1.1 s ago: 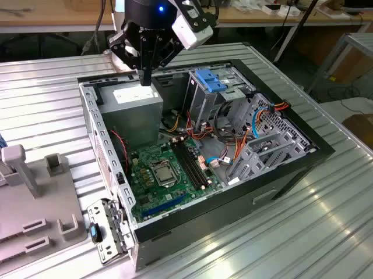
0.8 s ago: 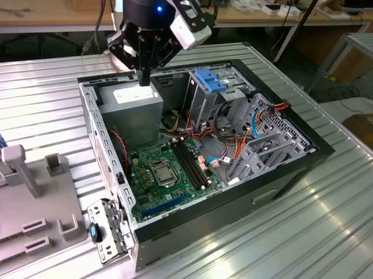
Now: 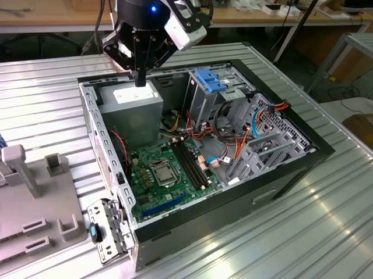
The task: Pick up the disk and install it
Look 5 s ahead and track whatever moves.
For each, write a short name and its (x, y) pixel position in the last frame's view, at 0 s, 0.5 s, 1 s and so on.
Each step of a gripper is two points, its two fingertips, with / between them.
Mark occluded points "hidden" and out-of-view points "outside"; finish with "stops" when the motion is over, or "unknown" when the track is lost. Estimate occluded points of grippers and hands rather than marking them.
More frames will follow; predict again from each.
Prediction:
gripper: (144, 85)/(143, 85) (141, 86)/(141, 86) (139, 86)/(138, 86) (137, 86)/(136, 87) (133, 87)/(133, 87) (131, 87)/(131, 87) (128, 88)/(128, 88) (125, 88)/(125, 88) (122, 89)/(121, 89) (119, 89)/(118, 90) (116, 90)/(115, 90)

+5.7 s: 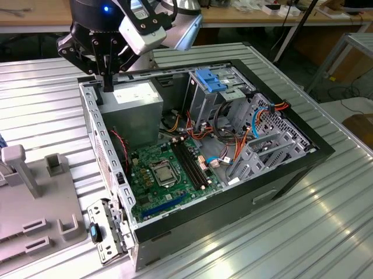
gripper: (113, 90)/(112, 91) (110, 91)/(110, 91) (107, 91)/(106, 92) (104, 92)/(103, 92) (101, 92)/(100, 93) (98, 93)/(98, 93) (96, 93)/(95, 93) (93, 94)/(93, 94) (89, 94)/(89, 94) (85, 95)/(85, 95) (82, 96)/(82, 96)

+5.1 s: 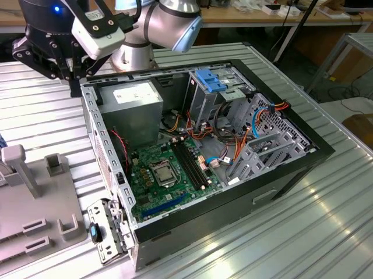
gripper: (81, 96)/(81, 96) (78, 96)/(78, 96) (75, 97)/(75, 97) (71, 97)/(71, 97) (68, 98)/(68, 98) (65, 99)/(65, 99) (61, 99)/(61, 99) (59, 100)/(58, 100) (54, 100)/(54, 100) (49, 101)/(48, 101) (42, 101)/(41, 101)

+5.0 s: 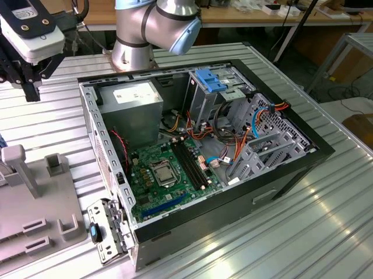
gripper: (42, 101)/(41, 101) (32, 101)/(32, 101) (22, 101)/(21, 101) (11, 100)/(10, 100) outside outside outside outside outside outside outside

